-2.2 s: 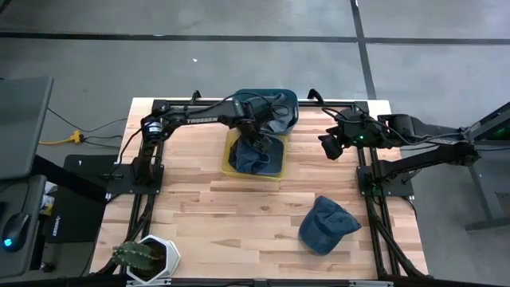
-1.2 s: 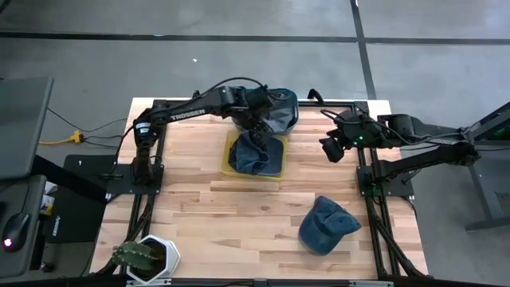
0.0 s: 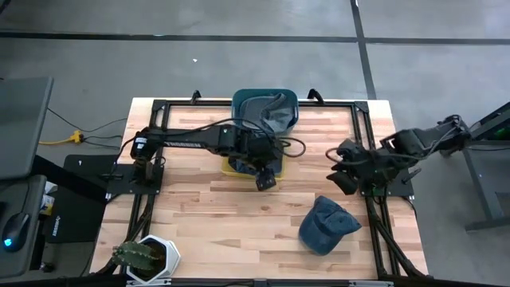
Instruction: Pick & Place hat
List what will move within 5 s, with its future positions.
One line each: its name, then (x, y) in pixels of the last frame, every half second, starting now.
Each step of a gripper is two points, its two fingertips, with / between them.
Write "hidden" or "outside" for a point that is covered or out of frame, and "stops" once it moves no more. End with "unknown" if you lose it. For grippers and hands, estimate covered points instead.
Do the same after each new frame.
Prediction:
robot's left gripper: (268, 159)/(273, 173) (272, 171)/(276, 185) (272, 177)/(276, 191) stops
robot's right gripper: (328, 178)/(332, 170) (329, 199)/(334, 190) (332, 218)/(337, 210) (338, 224)/(346, 218) (339, 230)/(347, 223) (342, 238)/(350, 232) (339, 230)/(346, 222) (345, 236)/(353, 230) (350, 230)/(359, 224) (344, 227)/(353, 222) (340, 231)/(349, 227)

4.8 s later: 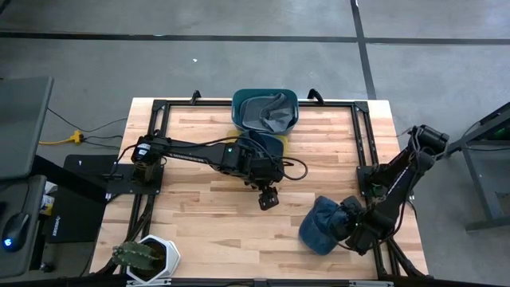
blue baseball cap: (327, 225) (325, 225) (325, 223) (328, 218) (328, 207) (322, 187) (318, 175) (315, 167) (312, 159) (307, 151) (301, 143)
robot's left gripper: (271, 180)/(276, 194) (271, 180)/(276, 194) (272, 177)/(277, 191) (271, 180)/(276, 194) (274, 181)/(279, 195) (267, 171)/(272, 184) (256, 159)/(262, 172) (273, 159)/(275, 174) (277, 168)/(280, 178) (266, 145)/(270, 148) (262, 123)/(265, 122)
robot's right gripper: (345, 226)/(354, 221) (336, 230)/(344, 226) (338, 230)/(338, 230) (338, 224)/(338, 224) (342, 195)/(343, 195) (332, 179)/(332, 179) (323, 160)/(323, 159) (321, 152)/(322, 152) (321, 154)/(322, 153) (314, 145)/(314, 144) (299, 128)/(299, 128)

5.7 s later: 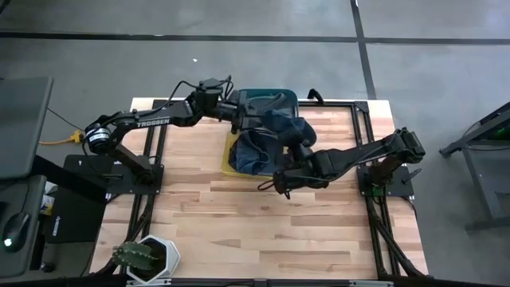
blue baseball cap: (292, 132) (287, 132) (281, 136) (277, 137) (278, 132) (277, 133) (274, 135) (271, 136) (266, 133) stops
robot's left gripper: (262, 123)/(266, 115) (264, 116)/(266, 106) (264, 116)/(267, 106) (262, 133)/(266, 125) (259, 140)/(264, 131) (264, 134)/(269, 125) (268, 132)/(272, 122) (267, 133)/(271, 125) (268, 132)/(270, 128) (267, 133)/(267, 133) (267, 132)/(267, 132)
robot's right gripper: (290, 125)/(290, 124) (287, 126)/(286, 126) (277, 132)/(276, 131) (271, 135)/(270, 135) (274, 125)/(274, 125) (272, 125)/(271, 125) (269, 127)/(268, 127) (263, 130)/(263, 130) (255, 133)/(255, 132) (255, 135)/(254, 133) (257, 143)/(255, 135)

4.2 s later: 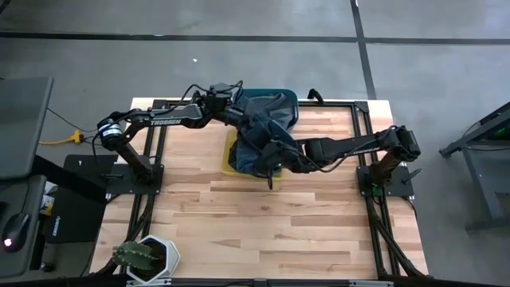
blue baseball cap: (265, 132) (265, 133) (265, 131) (262, 128) (258, 126) stops
robot's left gripper: (269, 130)/(269, 129) (267, 133)/(267, 133) (268, 130)/(268, 130) (264, 125)/(264, 125) (257, 125)/(257, 125) (252, 123)/(252, 123) (252, 120)/(252, 120) (253, 120)/(253, 120) stops
robot's right gripper: (254, 134)/(254, 134) (257, 136)/(255, 132) (257, 145)/(257, 135) (278, 129)/(287, 117) (294, 130)/(302, 123) (294, 131)/(297, 128) (292, 135)/(294, 133) (283, 129)/(284, 128) stops

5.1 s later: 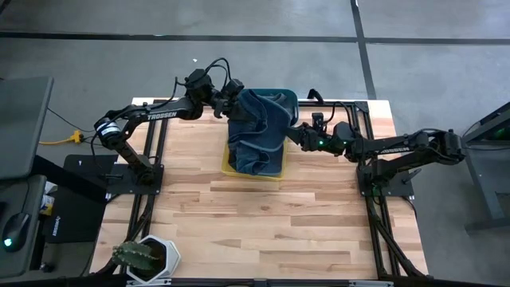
blue baseball cap: (259, 123) (262, 122) (269, 122) (279, 136) (286, 147) (281, 153) (266, 147) (257, 146) (257, 147) (257, 149) (256, 151)
robot's left gripper: (256, 119)/(256, 119) (258, 120)/(252, 122) (255, 115)/(248, 117) (252, 104)/(245, 106) (245, 94)/(238, 100) (235, 114)/(235, 121) (222, 125)/(223, 131) (217, 130)/(219, 136) (216, 148)/(219, 154) (211, 150)/(213, 155) (210, 153)/(210, 158)
robot's right gripper: (280, 128)/(280, 128) (283, 128)/(283, 128) (294, 128)/(294, 128) (307, 136)/(307, 136) (313, 149)/(313, 148) (306, 152)/(306, 152) (288, 146)/(288, 146) (274, 145)/(274, 145) (275, 148)/(275, 148) (278, 149)/(278, 149) (270, 155)/(271, 156)

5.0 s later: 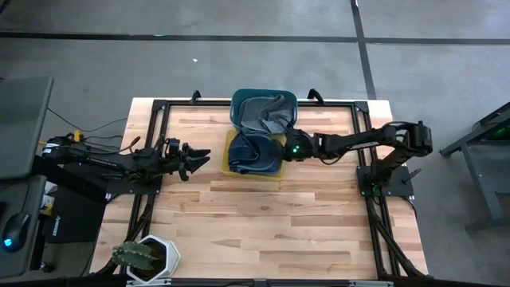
robot's right gripper: (270, 155)/(271, 156) (277, 160)/(277, 160) (280, 163)/(282, 163) (280, 162)/(286, 163) (282, 157)/(288, 157) (285, 158)/(290, 158) (291, 150)/(295, 149) (314, 143)/(314, 143) (324, 141)/(324, 141) (332, 140)/(332, 140) (325, 152)/(325, 152)

